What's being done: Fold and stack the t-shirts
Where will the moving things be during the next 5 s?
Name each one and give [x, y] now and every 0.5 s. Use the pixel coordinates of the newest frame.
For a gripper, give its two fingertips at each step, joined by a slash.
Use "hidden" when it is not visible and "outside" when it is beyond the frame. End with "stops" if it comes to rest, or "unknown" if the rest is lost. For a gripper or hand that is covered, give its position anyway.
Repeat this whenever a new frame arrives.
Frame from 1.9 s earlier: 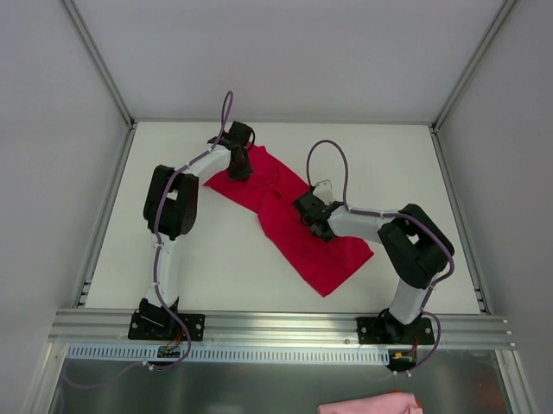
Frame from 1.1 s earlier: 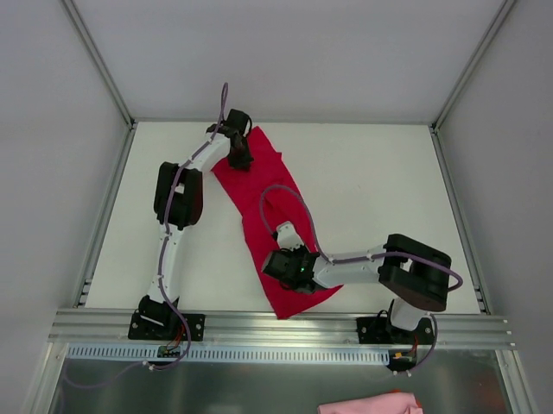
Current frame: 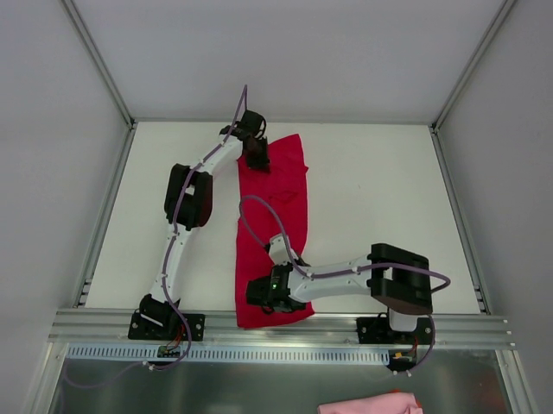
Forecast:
left gripper: [269, 171]/[264, 171] [263, 170]/[258, 170] [264, 168]/[258, 168] [267, 182]/[262, 182] [272, 181]/[268, 181] [275, 178]/[271, 186] [275, 178]/[273, 211] [245, 225]/[251, 258] [238, 239]/[247, 271] [232, 251]/[245, 282] [241, 266]/[249, 298]
right gripper: [264, 304]/[264, 298] [306, 252]/[343, 240] [290, 258]/[325, 243] [299, 260]/[336, 246] [303, 266]/[343, 251] [303, 271]/[344, 256] [321, 272]/[349, 267] [332, 272]/[337, 257] [323, 282]/[325, 260] [314, 292]/[314, 264] [314, 295]/[315, 267]

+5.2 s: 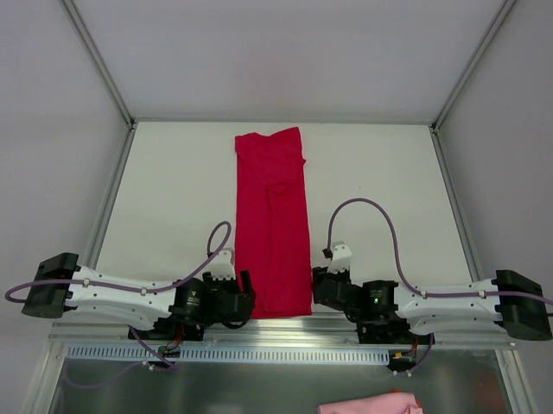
left gripper: [245, 271]/[251, 304] [241, 278]/[247, 311] [240, 285]/[249, 316] [240, 288]/[249, 318] [238, 287]/[248, 317] [240, 290]/[250, 317] [237, 293]/[249, 315] [237, 295]/[247, 315] [237, 301]/[244, 313] [238, 305]/[242, 311] [239, 299]/[242, 305]
right gripper: [314, 297]/[315, 268] [311, 306]/[313, 279] [305, 312]/[308, 286] [298, 314]/[305, 289] [295, 314]/[305, 290] [297, 315]/[305, 291] [299, 314]/[305, 292] [300, 313]/[306, 294] [303, 310]/[307, 299] [306, 307]/[308, 301] [308, 297]/[311, 293]

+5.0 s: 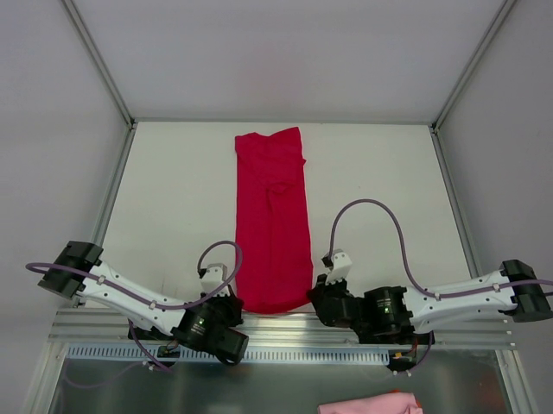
red t-shirt: [272, 223] [272, 218] [272, 216] [272, 209] [271, 204] [272, 200] [272, 196] [272, 194] [271, 191] stops
left gripper: [239, 299]/[242, 304] [230, 290]/[232, 294] [240, 281]/[243, 286] [240, 268]/[242, 272] [243, 252]/[245, 256] [246, 233]/[249, 237] [250, 219]/[253, 223] [253, 210]/[255, 215] [253, 201]/[255, 206] [256, 189]/[258, 200] [258, 177]/[262, 194]
right gripper: [308, 297]/[311, 292] [316, 289]/[319, 285] [309, 282]/[312, 278] [309, 267]/[311, 262] [304, 250]/[306, 245] [302, 233]/[303, 229] [305, 217]/[306, 213] [301, 209]/[302, 204] [300, 193]/[301, 188] [297, 187]/[296, 171] [294, 183]/[291, 155]

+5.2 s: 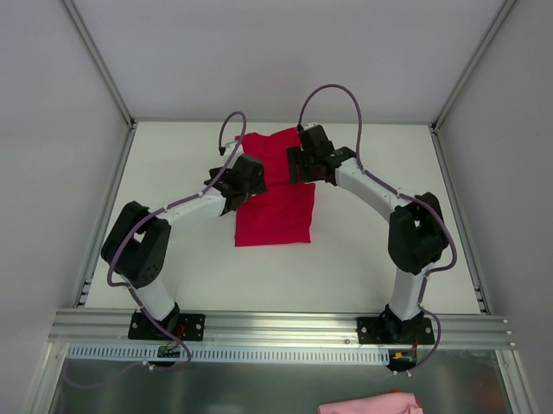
left gripper: [259, 173]/[264, 191] [260, 173]/[264, 194] [263, 172]/[267, 195] [260, 169]/[264, 191] [259, 173]/[263, 191] [254, 188]/[256, 195] [249, 190]/[251, 197] [246, 191]/[248, 198] [252, 190]/[253, 198] [256, 189]/[257, 198] [257, 189]/[258, 199]
right gripper: [293, 182]/[289, 149] [303, 189]/[298, 155] [305, 200]/[301, 165] [306, 204]/[302, 170] [308, 203]/[304, 168] [308, 202]/[306, 167] [307, 205]/[304, 170] [305, 206]/[302, 173] [301, 201]/[300, 168] [299, 197]/[299, 164] [287, 188]/[288, 171]

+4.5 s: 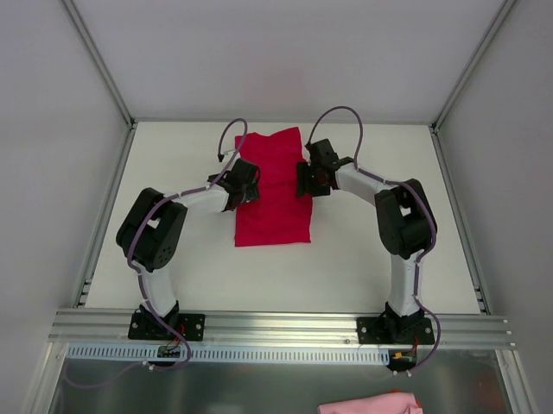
red t-shirt: [273, 190] [272, 189] [270, 188] [271, 188] [271, 188] [271, 188] [270, 189] [268, 190] [262, 193] stops
left gripper: [256, 189]/[257, 198] [257, 189]/[259, 199] [258, 190]/[259, 200] [259, 190]/[260, 200] [259, 189]/[261, 198] [257, 189]/[259, 198] [254, 191]/[256, 199] [250, 194]/[252, 201] [246, 198]/[248, 204] [249, 193]/[251, 201] [252, 191]/[254, 199]
right gripper: [299, 197]/[299, 164] [286, 187]/[287, 172] [279, 184]/[282, 180] [290, 190]/[292, 178] [300, 186]/[302, 154] [302, 180]/[302, 147] [298, 183]/[297, 150] [292, 191]/[290, 158] [285, 197]/[284, 165] [284, 202]/[282, 169] [283, 203]/[282, 170]

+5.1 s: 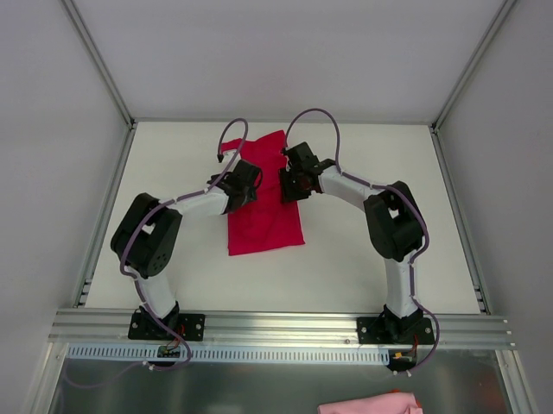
left gripper: [253, 191]/[255, 199] [248, 196]/[250, 204] [250, 199]/[251, 207] [251, 202]/[253, 209] [247, 202]/[249, 209] [245, 196]/[247, 204] [254, 193]/[256, 201] [248, 195]/[250, 202] [245, 197]/[246, 204] [242, 196]/[244, 205] [240, 192]/[242, 205]
right gripper: [283, 203]/[282, 170] [285, 203]/[283, 172] [293, 202]/[289, 171] [301, 201]/[296, 170] [310, 209]/[304, 176] [321, 225]/[315, 196] [321, 225]/[315, 196] [320, 226]/[313, 197] [319, 226]/[312, 198] [316, 228]/[309, 198] [309, 231]/[303, 198]

